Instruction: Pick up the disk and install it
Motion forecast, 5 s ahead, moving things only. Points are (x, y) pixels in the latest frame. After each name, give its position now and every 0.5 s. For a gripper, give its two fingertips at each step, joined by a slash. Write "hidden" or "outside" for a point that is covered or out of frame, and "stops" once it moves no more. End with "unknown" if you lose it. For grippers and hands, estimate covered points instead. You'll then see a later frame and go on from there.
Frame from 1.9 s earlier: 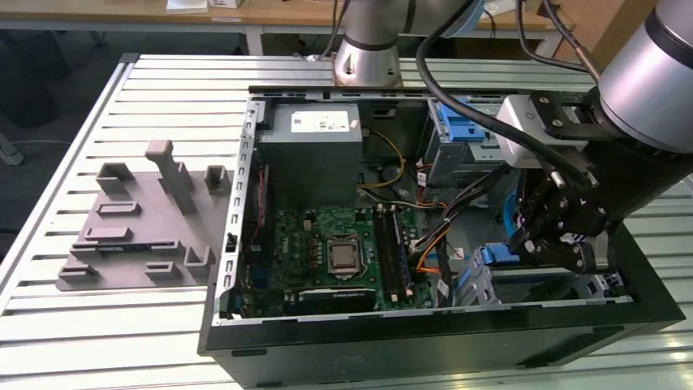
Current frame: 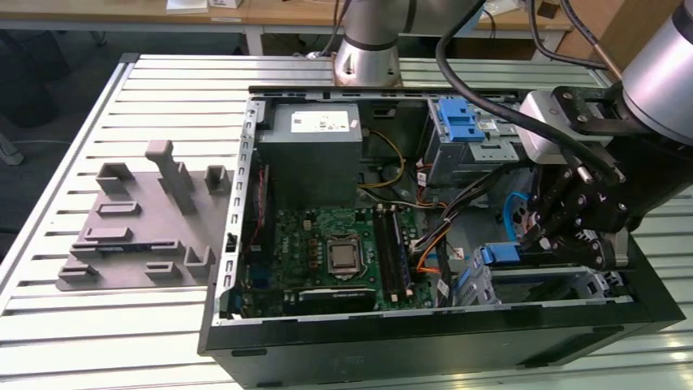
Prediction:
gripper: (533, 245)/(533, 246) (533, 245)/(533, 246) (533, 245)/(534, 246) (537, 244)/(537, 245) (542, 241)/(542, 242) (544, 237)/(544, 238) (547, 229)/(548, 230) (550, 223)/(551, 224) (558, 217)/(559, 217) (565, 210)/(565, 210) (564, 204)/(565, 205)

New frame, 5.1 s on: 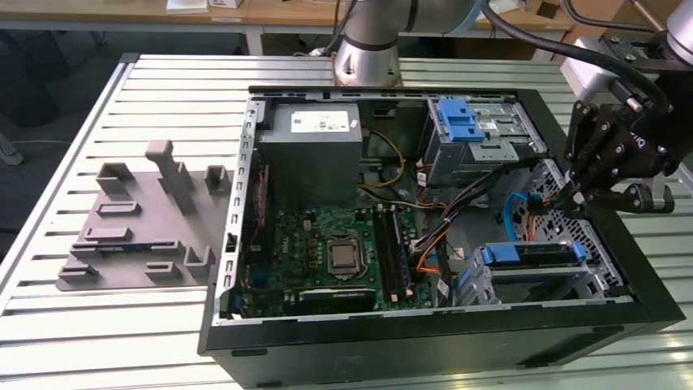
gripper: (565, 204)/(565, 204) (565, 202)/(565, 203) (562, 196)/(564, 202) stops

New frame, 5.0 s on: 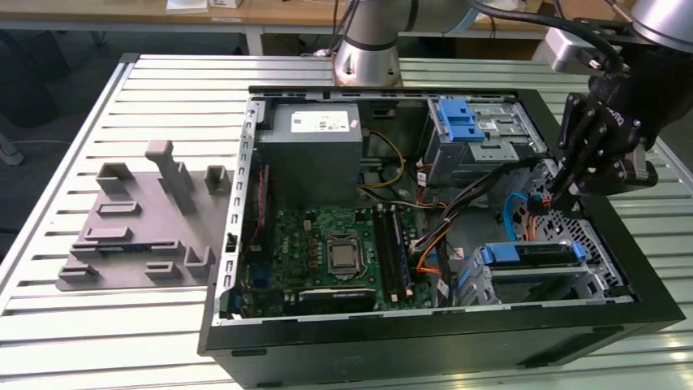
gripper: (559, 192)/(564, 202) (559, 193)/(564, 203) (560, 196)/(565, 206) (562, 199)/(564, 204) (558, 200)/(561, 205) (556, 202)/(558, 207) (557, 203)/(559, 208) (558, 206)/(561, 210) (559, 209)/(561, 213) (558, 212)/(561, 216) (559, 216)/(562, 221)

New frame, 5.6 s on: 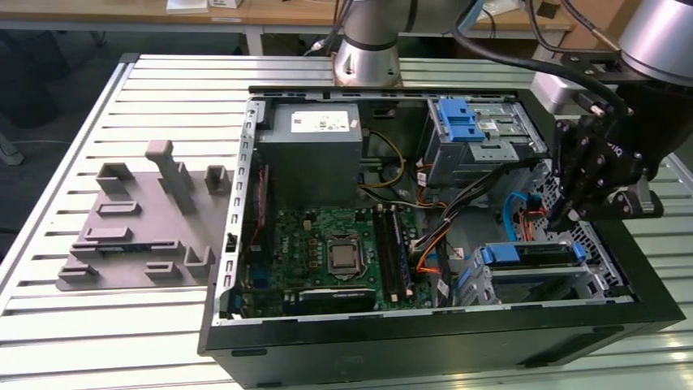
gripper: (560, 220)/(563, 225) (559, 225)/(562, 230) (560, 228)/(563, 233) (558, 232)/(561, 237) (558, 236)/(561, 241) stops

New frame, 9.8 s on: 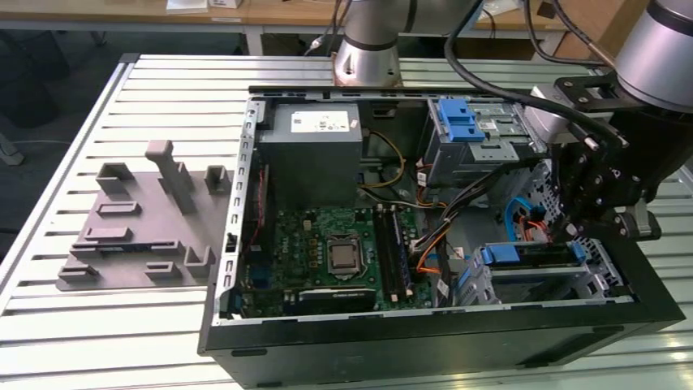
gripper: (561, 236)/(562, 236) (563, 234)/(563, 234) (564, 233)/(564, 233) (562, 232)/(562, 233) (560, 229)/(561, 230) (559, 225)/(559, 226) (557, 222)/(557, 222) (554, 216)/(554, 217) (552, 213)/(553, 214) (551, 213)/(552, 213) (548, 210)/(548, 210)

